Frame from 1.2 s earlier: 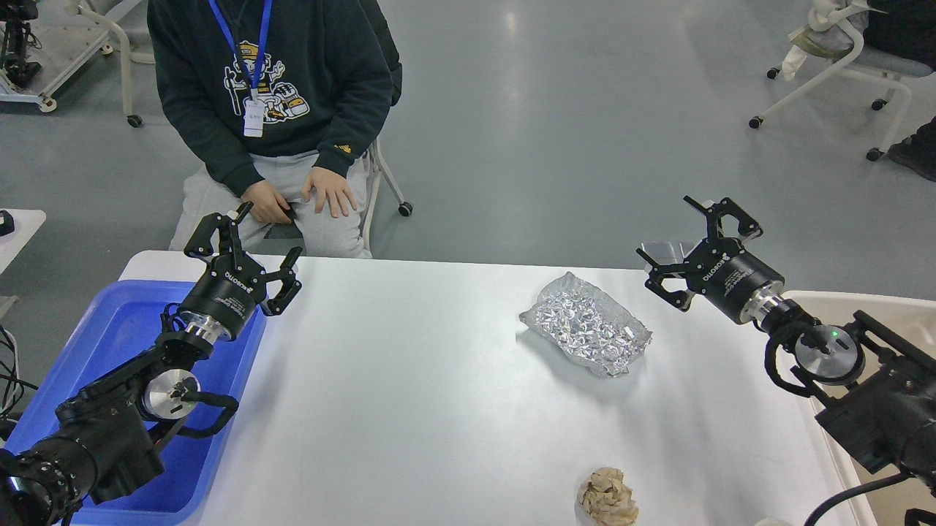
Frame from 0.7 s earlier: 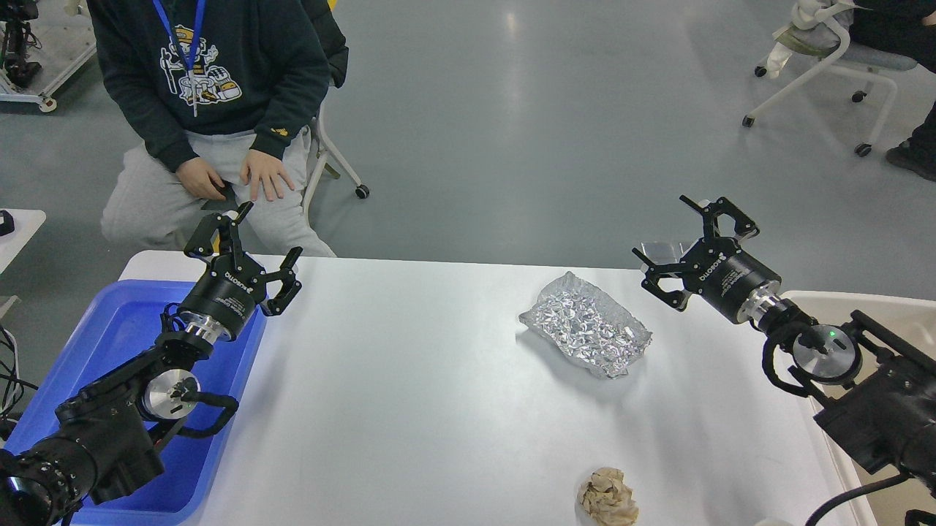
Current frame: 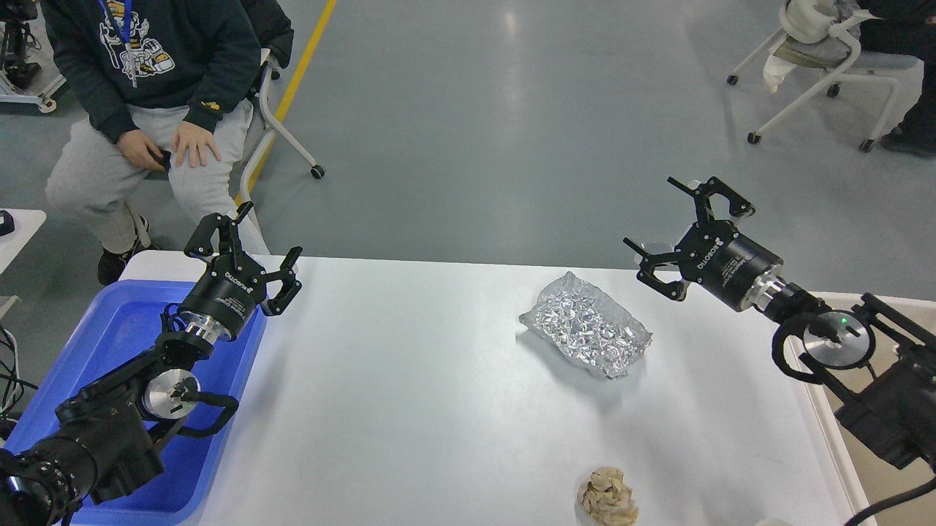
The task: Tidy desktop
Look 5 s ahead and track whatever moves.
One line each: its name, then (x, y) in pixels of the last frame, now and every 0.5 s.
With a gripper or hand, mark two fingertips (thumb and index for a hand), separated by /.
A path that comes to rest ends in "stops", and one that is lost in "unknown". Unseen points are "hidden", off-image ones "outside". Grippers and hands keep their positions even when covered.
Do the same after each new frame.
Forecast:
white paper cup: (774, 523) (774, 523) (774, 523) (774, 523) (774, 523) (774, 523) (774, 523) (774, 523) (774, 523) (787, 519) (814, 493)
human hand on the left: (161, 155)/(162, 168) (136, 136)/(133, 149) (122, 136)/(119, 149) (60, 174)/(55, 189) (27, 192)/(22, 207) stops
human hand on the right: (174, 149)/(177, 167) (141, 127)/(139, 143) (122, 134)/(119, 152) (39, 182)/(44, 200) (13, 196)/(22, 211) (23, 201)/(31, 214) stops
robot's right gripper: (677, 175)/(636, 230) (724, 200)/(695, 264) (796, 307)/(805, 372) (859, 411)/(908, 472) (849, 481)/outside (807, 512)/outside (776, 520)/outside outside outside outside (825, 498)/(825, 498)

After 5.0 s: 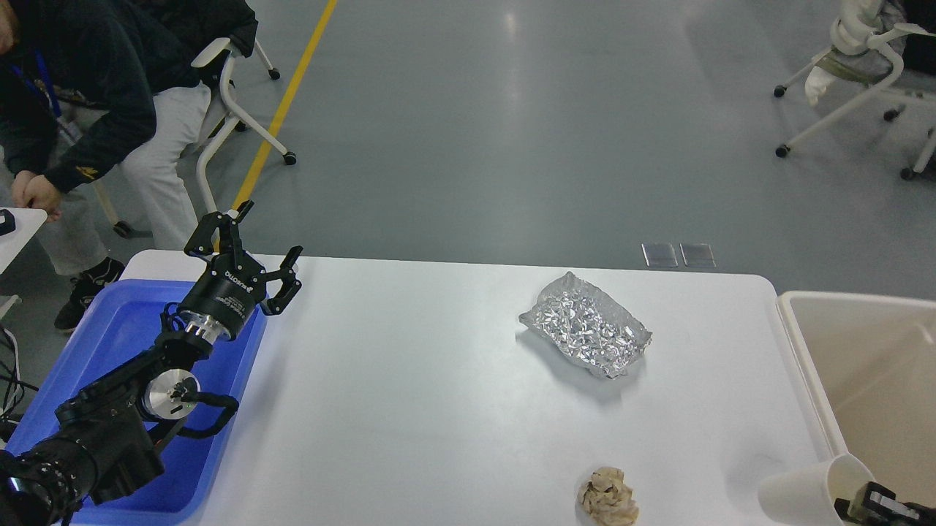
white paper cup: (815, 492) (884, 384) (910, 334) (919, 317) hidden hidden (903, 413) (880, 427) hidden hidden hidden
human hand on the left: (29, 191)/(25, 207) (29, 193)/(25, 209) (27, 189)/(23, 205) (24, 186)/(18, 202) (18, 181)/(12, 197) stops
human hand on the right: (25, 197)/(32, 212) (23, 199)/(31, 213) (20, 197)/(28, 211) (12, 195)/(21, 210) (3, 191)/(10, 207) (5, 182)/(4, 203) stops
robot's right gripper: (826, 497)/(826, 497) (912, 377)/(912, 377) outside outside outside outside (929, 434)/(927, 438) (933, 410)/(909, 464) (866, 301)/(838, 352) (735, 154)/(700, 210) (636, 123)/(597, 182)

